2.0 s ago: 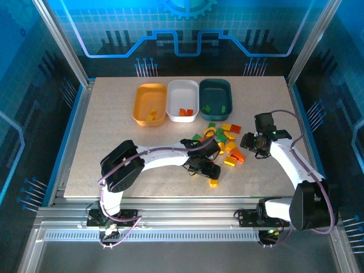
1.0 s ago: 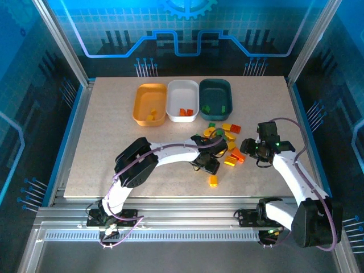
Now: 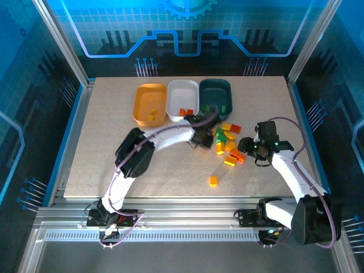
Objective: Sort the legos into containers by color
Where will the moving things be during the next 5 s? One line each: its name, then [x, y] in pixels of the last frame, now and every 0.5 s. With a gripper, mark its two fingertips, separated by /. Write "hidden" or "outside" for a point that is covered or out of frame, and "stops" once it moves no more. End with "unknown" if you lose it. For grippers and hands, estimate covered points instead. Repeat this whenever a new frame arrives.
yellow brick: [213, 181] [213, 181] [213, 181] [213, 181] [209, 169] [195, 130] [168, 118] [158, 114] [158, 117] stops
robot's left gripper: [202, 143]/[206, 145] [183, 94]/[190, 94] [179, 96]/[195, 93] [162, 137]/[177, 131] [152, 125]/[166, 118] [132, 134]/[144, 121] [129, 151]/[141, 137] [135, 152]/[145, 139] [151, 149]/[164, 142] [182, 138]/[194, 140] [187, 141]/[200, 145]
robot's right gripper: [241, 146]/[252, 151] [236, 150]/[247, 154] [224, 155]/[237, 158] [206, 178]/[219, 176] [206, 162]/[211, 161] [191, 123]/[196, 123] [164, 111]/[168, 110] [152, 105]/[157, 104] [161, 102]/[171, 100] [222, 128]/[232, 130] [226, 124]/[237, 126]

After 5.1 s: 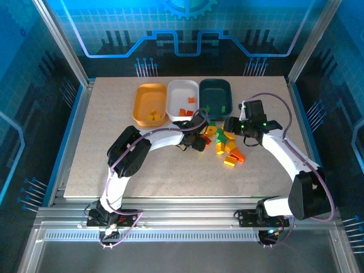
robot's left gripper: [187, 140]/[200, 145] [180, 134]/[194, 140] [186, 126]/[197, 133] [187, 129]/[197, 135] [188, 132]/[196, 137] [193, 136]/[197, 139] [196, 120]/[201, 123] [204, 99]/[212, 102] [198, 98]/[214, 103] [151, 141]/[167, 136] [151, 137]/[166, 132]
robot's right gripper: [226, 125]/[237, 127] [228, 125]/[238, 128] [228, 126]/[239, 128] [228, 126]/[239, 129] [228, 127]/[238, 129] [228, 127]/[239, 130] [232, 127]/[242, 130] [238, 125]/[248, 129] [216, 133]/[228, 134] [201, 137]/[213, 134] [197, 145]/[207, 141]

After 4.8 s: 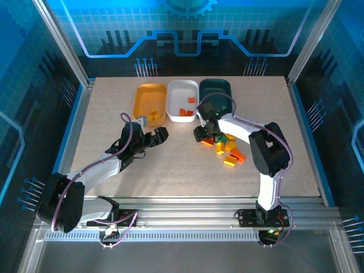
long orange brick: [207, 141] [205, 148] [195, 128] [188, 110] [189, 105] stops
yellow oval brick: hidden hidden hidden [209, 130] [209, 130] [209, 130] [208, 130] [200, 133] [199, 133] [193, 137] [188, 140]
robot's left gripper: [151, 136]/[166, 131] [152, 138]/[167, 132] [128, 136]/[142, 126] [138, 144]/[150, 133] [148, 143]/[160, 132] stops
robot's right gripper: [199, 137]/[210, 134] [197, 149]/[204, 145] [190, 130]/[196, 128] [180, 104]/[188, 102] [198, 117]/[212, 116] [202, 128]/[218, 128] [201, 126]/[215, 126] [193, 133]/[207, 132] [193, 132]/[205, 132] [187, 135]/[198, 135] [177, 140]/[190, 138]

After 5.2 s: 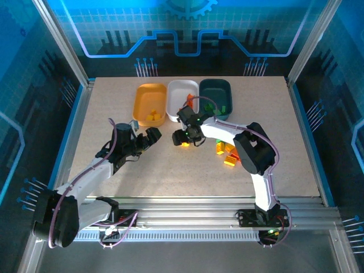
yellow oval brick: [185, 142] [181, 144] hidden [158, 114] stops
robot's left gripper: [148, 143]/[160, 134] [147, 144]/[159, 134] [131, 143]/[144, 131] [134, 149]/[146, 136] [138, 144]/[148, 131] [164, 150]/[177, 141] [172, 148]/[185, 140] [171, 146]/[185, 139] [161, 139]/[174, 130] [133, 153]/[141, 138] [138, 154]/[146, 138]
robot's right gripper: [177, 142]/[189, 139] [174, 146]/[184, 142] [171, 138]/[178, 136] [152, 114]/[159, 111] [154, 111]/[166, 107] [208, 128]/[219, 128] [214, 147]/[225, 148] [210, 149]/[219, 149] [209, 147]/[215, 147] [176, 125]/[181, 124] [155, 110]/[160, 108]

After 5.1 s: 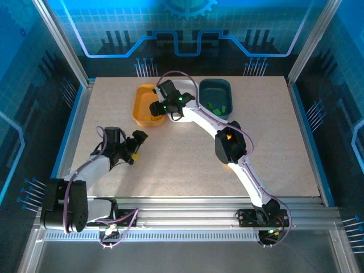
yellow brick: hidden hidden [230, 147] hidden hidden [229, 147] hidden hidden hidden [144, 105] [144, 105]
robot's left gripper: [139, 153]/[147, 138] [148, 151]/[157, 138] [176, 148]/[189, 141] [177, 149]/[190, 142] [176, 149]/[190, 142] [176, 148]/[190, 141] [163, 140]/[177, 132] [136, 142]/[147, 128] [134, 148]/[145, 136] [142, 147]/[154, 136] [170, 146]/[185, 140]
robot's right gripper: [153, 110]/[161, 107] [167, 116]/[179, 112] [218, 141]/[235, 141] [224, 146]/[236, 145] [225, 146]/[237, 145] [227, 146]/[238, 146] [229, 138]/[237, 138] [167, 118]/[174, 116] [146, 107]/[156, 102] [180, 114]/[193, 110] [225, 136]/[237, 137]

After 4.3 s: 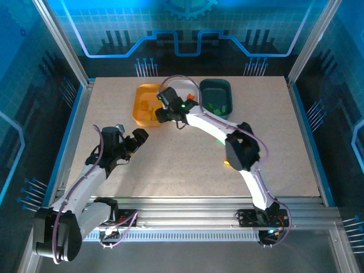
green brick: [221, 139] hidden hidden hidden [219, 139] [218, 138] hidden hidden [222, 98] stops
robot's left gripper: [135, 147]/[146, 135] [168, 148]/[183, 141] [166, 144]/[181, 137] [163, 145]/[178, 138] [162, 145]/[176, 137] [161, 145]/[176, 137] [170, 151]/[184, 144] [171, 150]/[185, 142] [173, 150]/[187, 143] stops
robot's right gripper: [160, 115]/[171, 110] [223, 132]/[235, 132] [219, 139]/[231, 142] [216, 139]/[228, 142] [214, 134]/[225, 138] [211, 132]/[219, 135] [210, 96]/[218, 98] [213, 99]/[226, 102] [226, 144]/[241, 145] [224, 130]/[238, 135] [225, 130]/[237, 135]

